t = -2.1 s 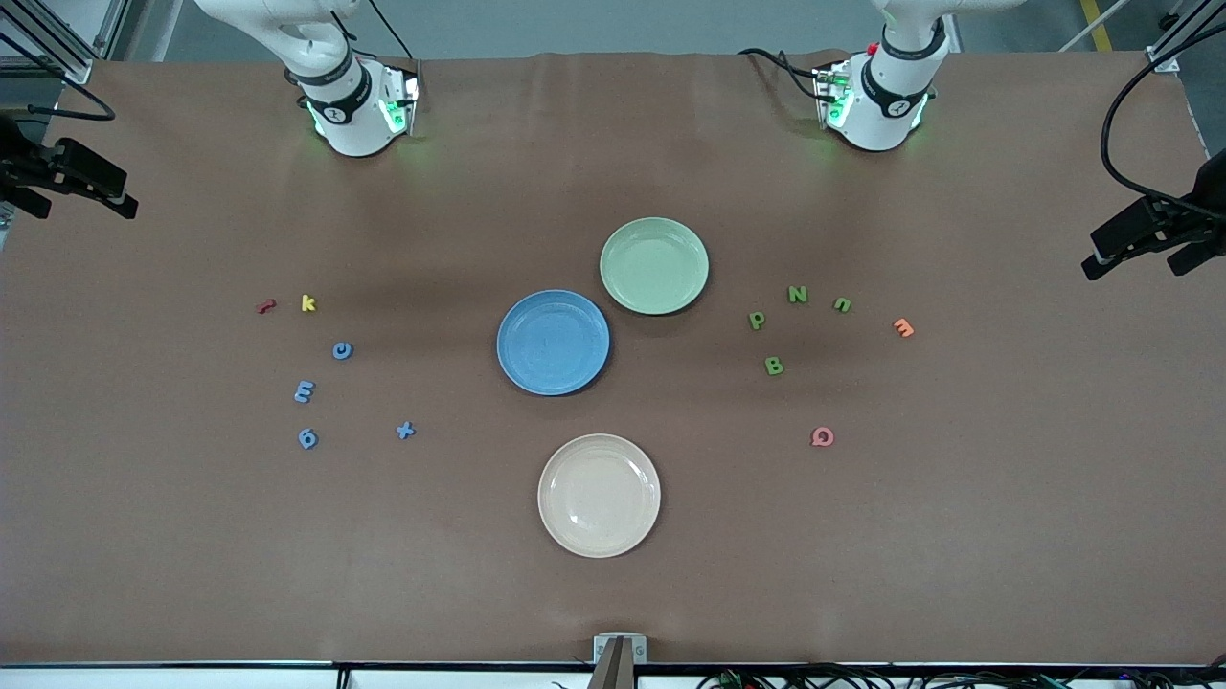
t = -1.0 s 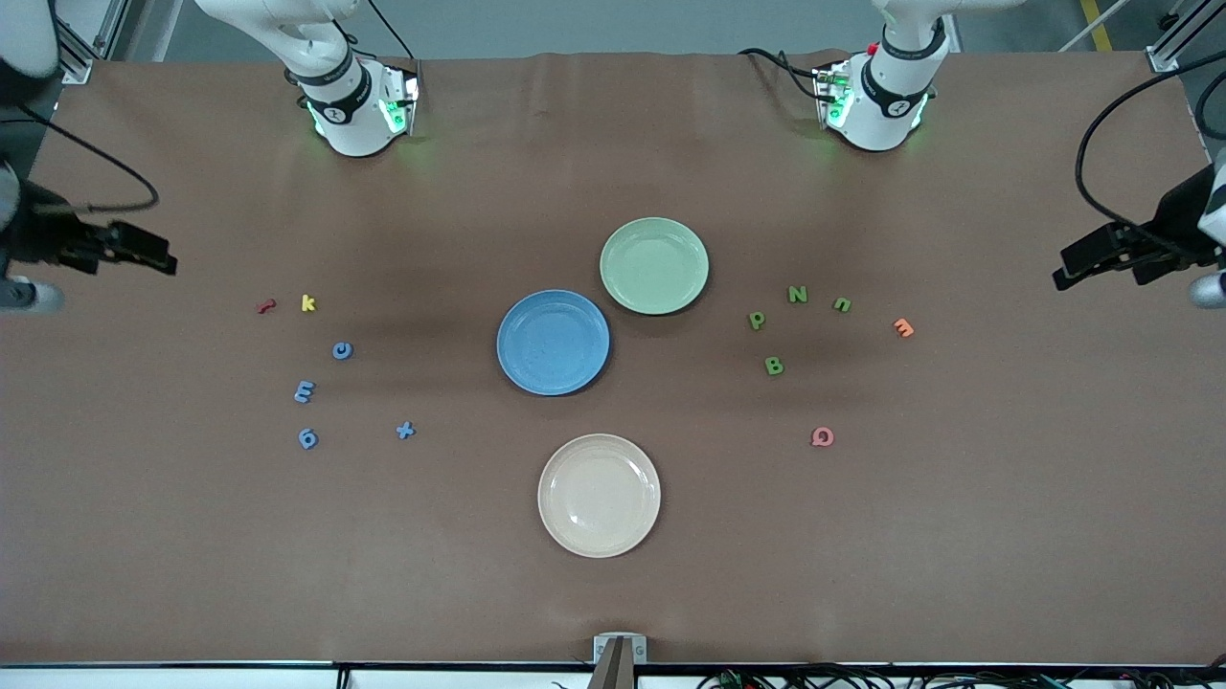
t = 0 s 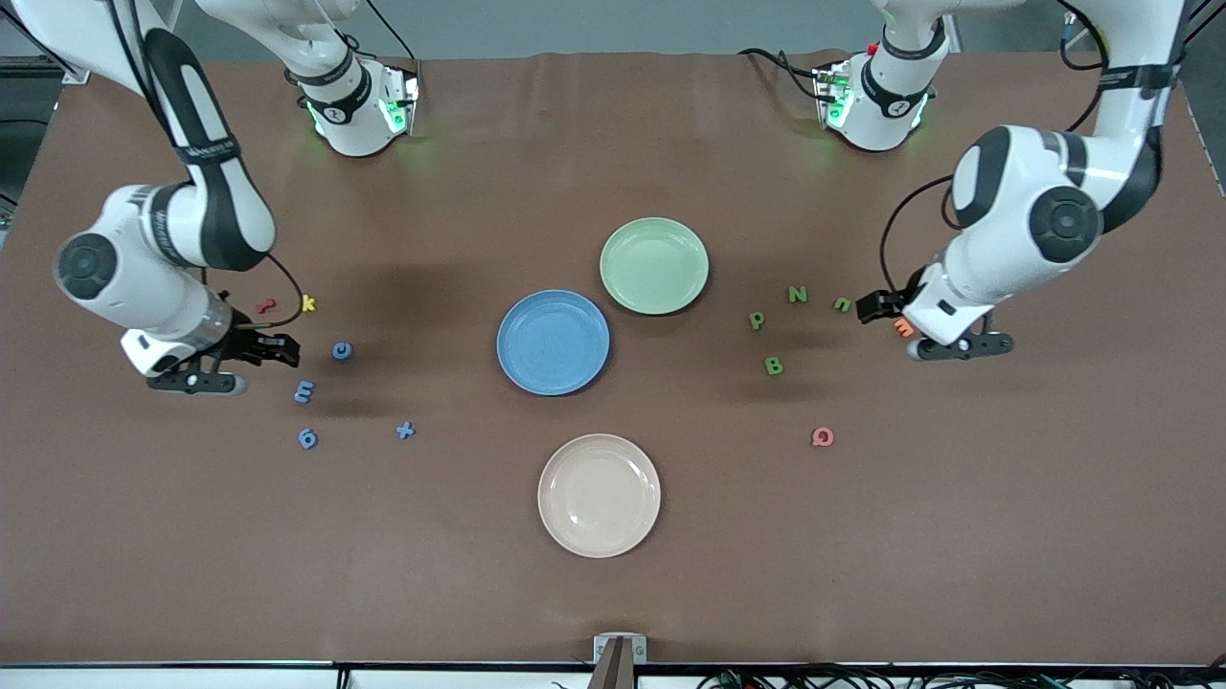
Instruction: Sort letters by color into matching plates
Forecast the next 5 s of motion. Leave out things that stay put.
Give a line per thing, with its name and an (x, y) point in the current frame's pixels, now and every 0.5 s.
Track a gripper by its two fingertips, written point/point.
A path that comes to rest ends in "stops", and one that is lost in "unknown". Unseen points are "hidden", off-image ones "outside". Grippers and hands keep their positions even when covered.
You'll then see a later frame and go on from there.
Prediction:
blue letter G: (343, 350) (343, 350) hidden hidden (343, 350) (343, 350) hidden hidden hidden hidden (546, 350)
robot's left gripper: (866, 319)/(921, 315) (832, 312)/(883, 309) (827, 307)/(873, 306) (821, 309)/(861, 310) (825, 304)/(860, 306) (831, 305)/(855, 306) (834, 306)/(849, 307) (840, 306)/(856, 307) (801, 283)/(818, 282) (719, 259)/(735, 257) (654, 247)/(670, 243)
robot's right gripper: (258, 361)/(293, 362) (312, 367)/(341, 368) (322, 354)/(351, 355) (329, 351)/(356, 353) (337, 351)/(353, 352) (348, 348)/(365, 349) (446, 337)/(464, 343) (535, 338)/(550, 346) (505, 346)/(547, 364) (393, 419)/(424, 424) (370, 446)/(401, 449)

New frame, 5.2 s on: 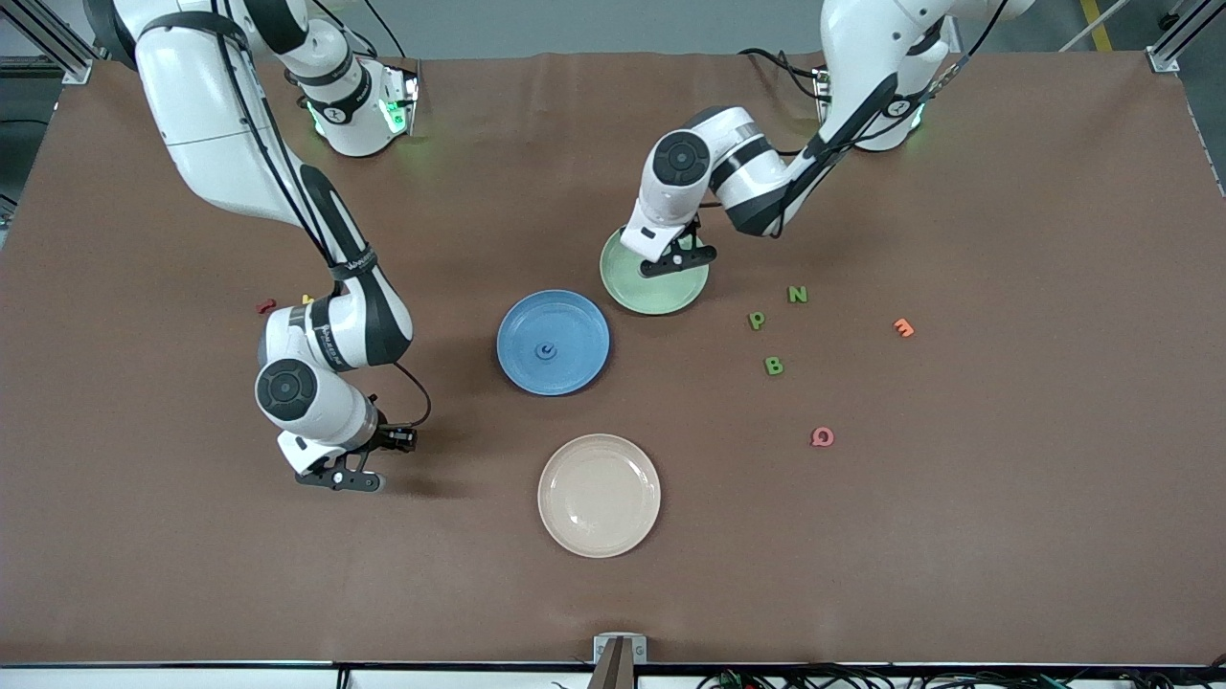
blue letter x: (404, 431) hidden hidden hidden hidden hidden hidden hidden (563, 346) stops
robot's left gripper: (647, 247)/(662, 243) (637, 249)/(663, 243) (645, 277)/(690, 265) (708, 296)/(756, 288) (760, 303)/(808, 297) (764, 297)/(810, 295) (771, 293)/(816, 291) (777, 296)/(820, 296) (776, 295)/(812, 294) (782, 297)/(804, 296) (784, 297)/(800, 297)
robot's right gripper: (376, 444)/(406, 447) (393, 434)/(423, 437) (395, 431)/(423, 435) (402, 431)/(419, 433) (440, 397)/(456, 402) (532, 339)/(548, 347) (516, 329)/(558, 349) (391, 376)/(432, 389) (311, 385)/(337, 390) (280, 392)/(304, 396) (294, 391)/(317, 394)

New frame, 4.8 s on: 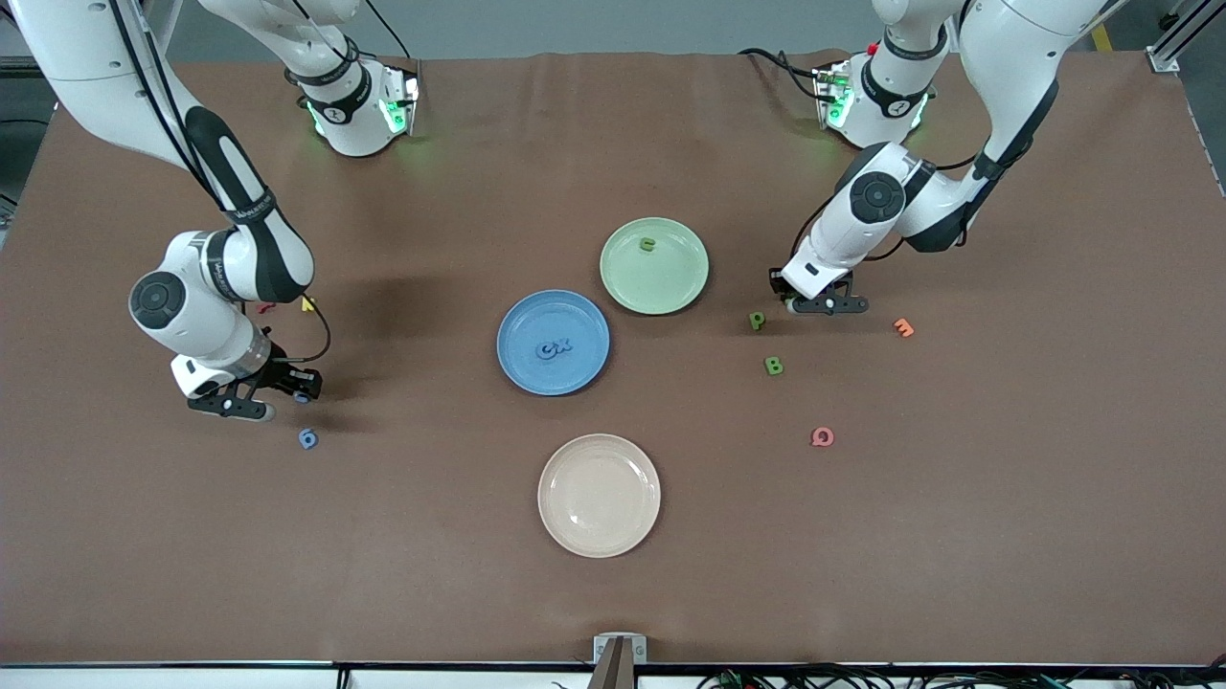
blue letter m: (303, 392) (303, 392) (303, 392) (337, 386) (457, 353) hidden (548, 314) stops
robot's left gripper: (784, 297)/(800, 297) (781, 301)/(797, 300) (735, 284)/(752, 281) (679, 251)/(695, 248) (669, 245)/(685, 242) (666, 250)/(698, 243) (683, 275)/(730, 265) (723, 309)/(770, 296) (741, 325)/(786, 309) (736, 327)/(780, 312) (737, 325)/(774, 312)
robot's right gripper: (291, 391)/(315, 394) (293, 392)/(316, 395) (299, 392)/(314, 394) (317, 385)/(330, 387) (459, 346)/(471, 352) (524, 324)/(544, 337) (450, 344)/(495, 366) (325, 395)/(363, 402) (280, 429)/(310, 430) (285, 443)/(315, 444) (289, 441)/(319, 442)

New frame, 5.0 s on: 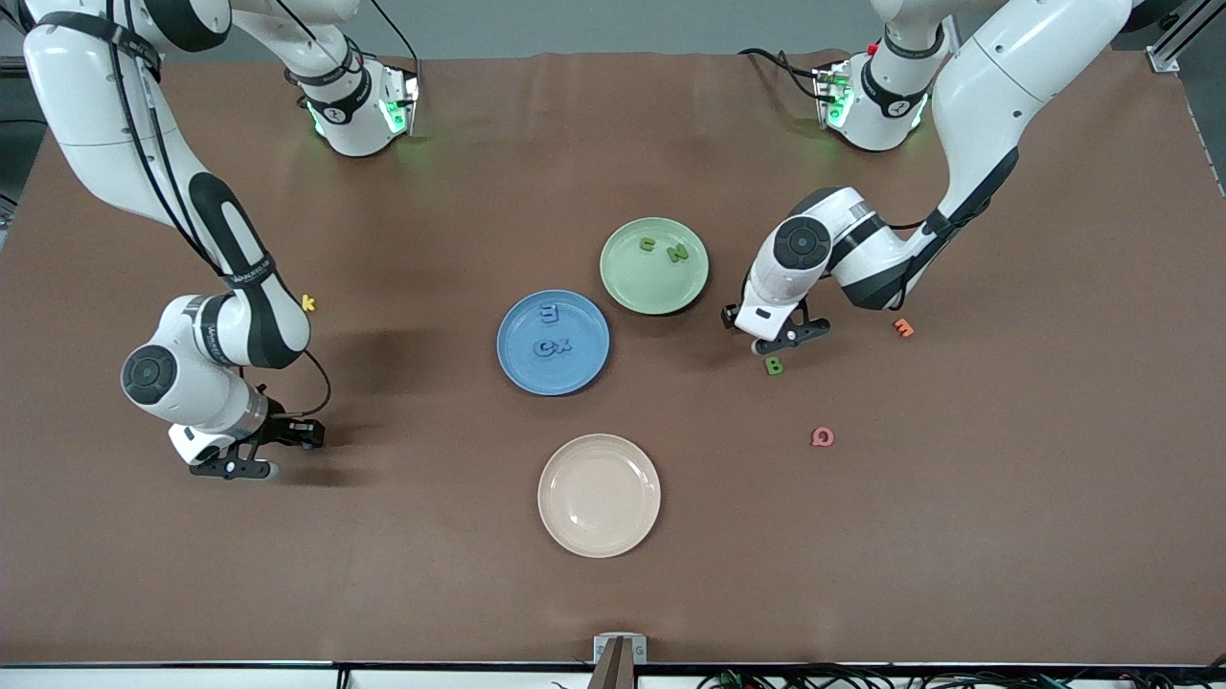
small blue letter g: (306, 438) hidden hidden hidden hidden (557, 329) stops
robot's left gripper: (736, 325)/(774, 311) (743, 325)/(765, 317) (749, 325)/(763, 320) (735, 324)/(748, 318) (689, 290)/(703, 285) (653, 271)/(666, 265) (643, 271)/(656, 265) (635, 282)/(668, 266) (665, 321)/(709, 303) (719, 358)/(765, 340) (747, 374)/(792, 357)
robot's right gripper: (289, 441)/(319, 442) (295, 442)/(312, 443) (308, 432)/(324, 434) (461, 367)/(476, 374) (540, 316)/(559, 327) (510, 315)/(554, 339) (337, 337)/(394, 348) (168, 281)/(236, 288) (119, 272)/(191, 281) (108, 278)/(182, 287) (113, 255)/(187, 261)

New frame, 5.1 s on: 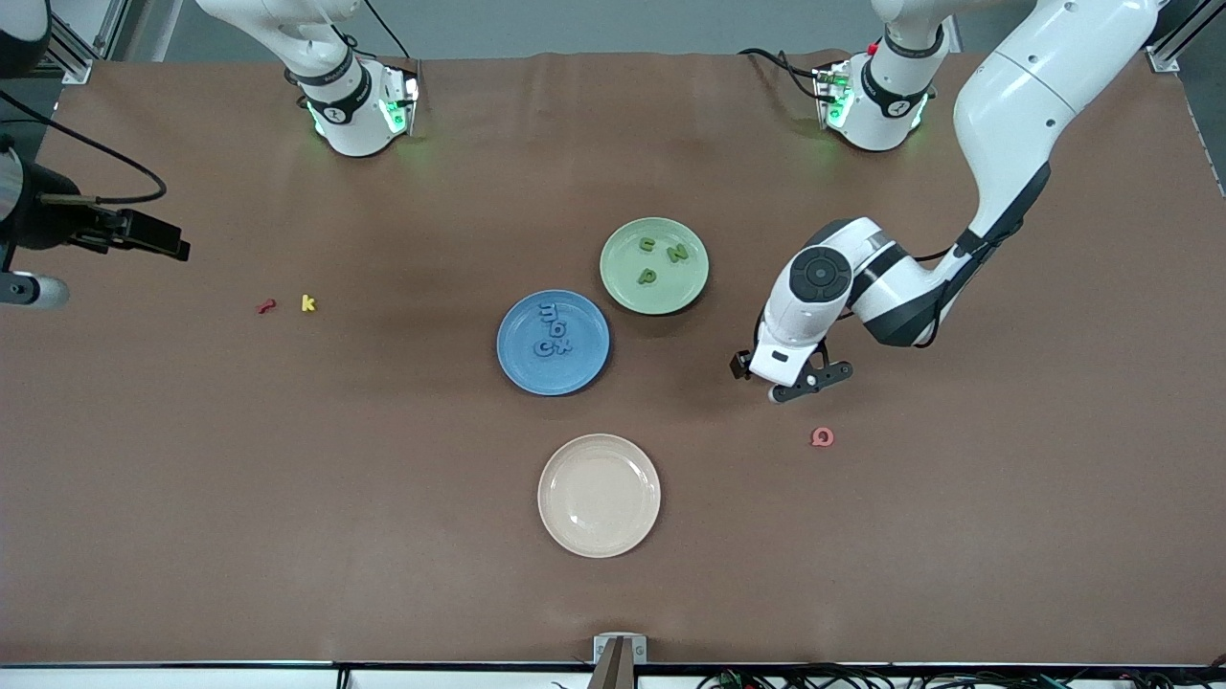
robot's left gripper: (748, 375)/(793, 358) (750, 373)/(792, 358) (756, 374)/(791, 362) (764, 372)/(780, 366) (765, 372)/(779, 367) (733, 352)/(747, 347) (667, 288)/(681, 283) (640, 269)/(654, 265) (638, 269)/(654, 264) (623, 283)/(667, 269) (645, 312)/(693, 295)
robot's right gripper: (112, 247)/(185, 253) (82, 211)/(160, 216) (79, 196)/(158, 201) (72, 204)/(152, 206) (57, 216)/(139, 214) (57, 217)/(139, 215) (67, 219)/(147, 217) (72, 219)/(152, 216) (74, 213)/(154, 210) stops

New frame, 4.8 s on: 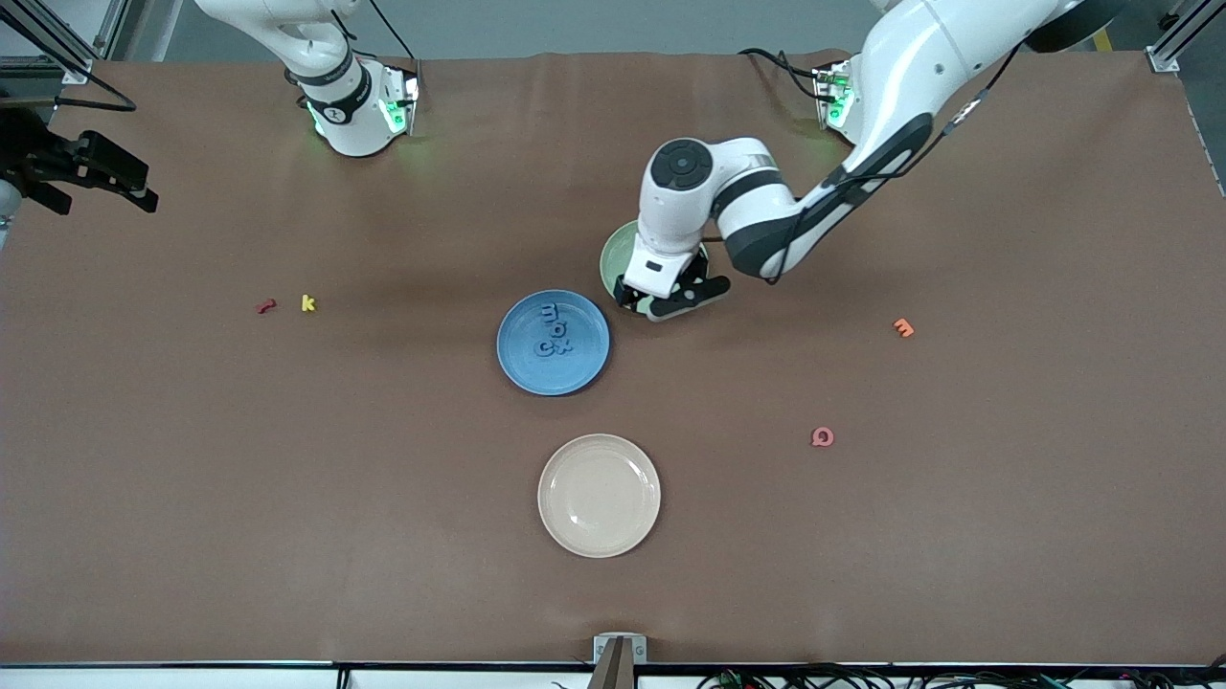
robot's left gripper: (633, 307)/(679, 290) (676, 309)/(727, 296) (776, 313)/(829, 307) (906, 347)/(961, 339) (1010, 317)/(1073, 310) (1118, 296)/(1191, 289) (1130, 295)/(1209, 288) (1124, 299)/(1203, 293) stops

